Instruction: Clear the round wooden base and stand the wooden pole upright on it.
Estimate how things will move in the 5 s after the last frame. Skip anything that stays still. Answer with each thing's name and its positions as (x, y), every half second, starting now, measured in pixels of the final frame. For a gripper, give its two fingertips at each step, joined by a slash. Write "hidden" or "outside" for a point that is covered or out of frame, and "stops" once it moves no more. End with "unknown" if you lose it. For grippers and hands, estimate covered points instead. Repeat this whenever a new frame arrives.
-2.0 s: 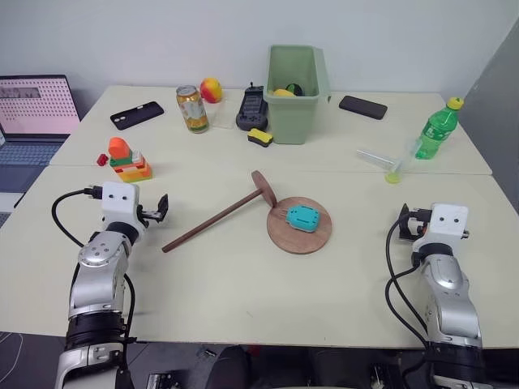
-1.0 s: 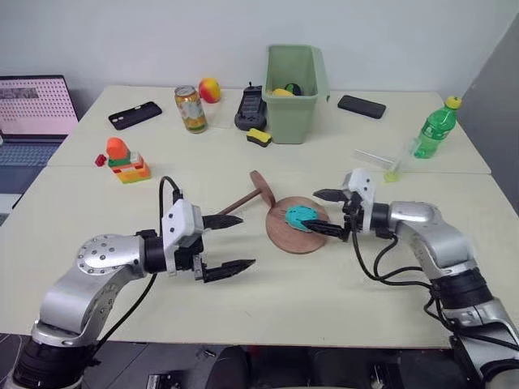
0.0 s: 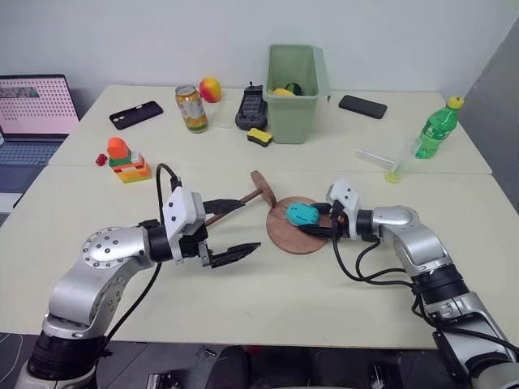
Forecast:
teal plug adapter: (302, 215) (319, 203) (341, 187) (355, 174) (354, 174) (355, 174) (359, 175) (360, 175) stops
wooden pole with disc top: (231, 207) (232, 206) (232, 206) (231, 207) (229, 207) (232, 193) (252, 138) (281, 137) (310, 137) (320, 136) (321, 135)
left gripper: (246, 203)/(262, 243) (242, 197)/(257, 236) (237, 188)/(252, 226) (217, 170)/(234, 206) (227, 199)/(236, 224) (234, 193)/(241, 206) (252, 148)/(258, 153) (283, 149)/(289, 154) (314, 150)/(321, 155) (325, 151)/(332, 155) (326, 150)/(332, 155)
right gripper: (297, 227)/(309, 206) (310, 208)/(326, 188) (326, 185)/(347, 165) (329, 185)/(352, 163) (305, 255)/(321, 222) (310, 262)/(327, 230) (316, 258)/(334, 227) (320, 254)/(340, 225) (323, 249)/(347, 222) (326, 245)/(351, 220) (327, 243)/(353, 218)

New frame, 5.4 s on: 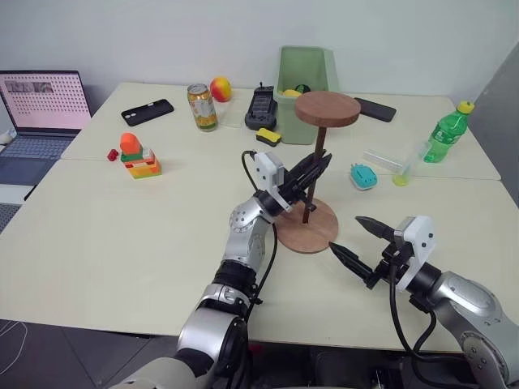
teal plug adapter: (363, 177) (363, 177) (363, 177) (361, 180) (357, 182) (355, 184) (355, 184) (353, 181) stops
wooden pole with disc top: (321, 135) (323, 136) (324, 138) (321, 144) (318, 151) (315, 156) stops
left gripper: (326, 149)/(332, 154) (327, 152)/(333, 156) (328, 155)/(334, 160) (326, 160)/(331, 165) (322, 167)/(328, 171) (320, 170)/(326, 175) (321, 169)/(327, 174) (318, 168)/(324, 173) (319, 170)/(324, 176) (320, 172)/(326, 178) (306, 176)/(315, 191)

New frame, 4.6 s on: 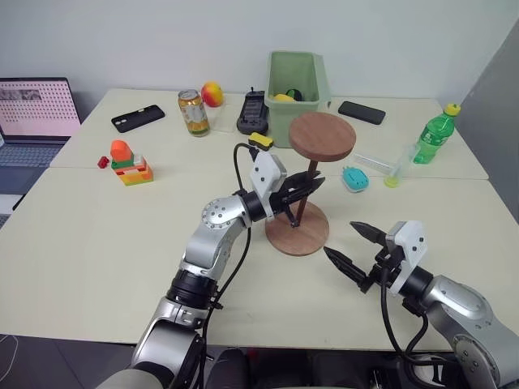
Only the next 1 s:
left gripper: (320, 172)/(326, 178) (302, 178)/(312, 195) (278, 185)/(294, 216)

